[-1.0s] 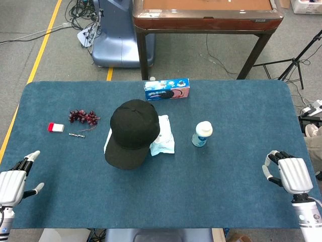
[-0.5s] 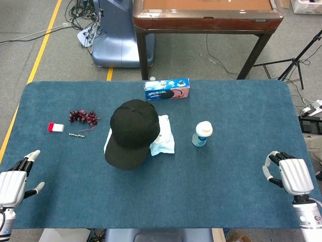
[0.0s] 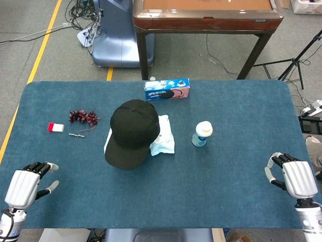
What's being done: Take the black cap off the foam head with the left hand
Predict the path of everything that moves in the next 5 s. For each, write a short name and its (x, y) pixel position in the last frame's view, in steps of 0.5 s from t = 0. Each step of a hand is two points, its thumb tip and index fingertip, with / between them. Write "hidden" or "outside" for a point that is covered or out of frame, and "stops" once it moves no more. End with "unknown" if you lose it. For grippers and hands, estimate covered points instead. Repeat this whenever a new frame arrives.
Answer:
left robot hand: (58, 181)/(57, 168) (79, 176)/(75, 170) (98, 175)/(100, 164) (108, 172)/(111, 161) (116, 172)/(119, 161) (123, 171)/(126, 161) (123, 167)/(126, 157) (122, 165)/(125, 154) (121, 163)/(125, 150) (118, 161)/(122, 151) (116, 160)/(120, 151)
right robot hand: (266, 168)/(269, 167) (273, 164)/(275, 163) (274, 165)/(277, 164) (276, 164)/(279, 163) (277, 164)/(280, 163) (284, 163)/(287, 162) (290, 163)/(292, 162) stops

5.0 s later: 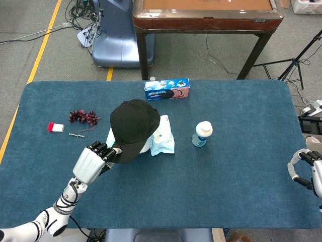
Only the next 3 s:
black baseball cap: (132, 130) (129, 126) (123, 114) (104, 100) (78, 105) (67, 122) (71, 133)
left robot hand: (116, 160)/(120, 151) (111, 154)/(114, 145) (105, 139)/(106, 130) (91, 122)/(91, 115) (75, 123)/(75, 117) (71, 138)/(73, 130) (64, 154)/(67, 144)

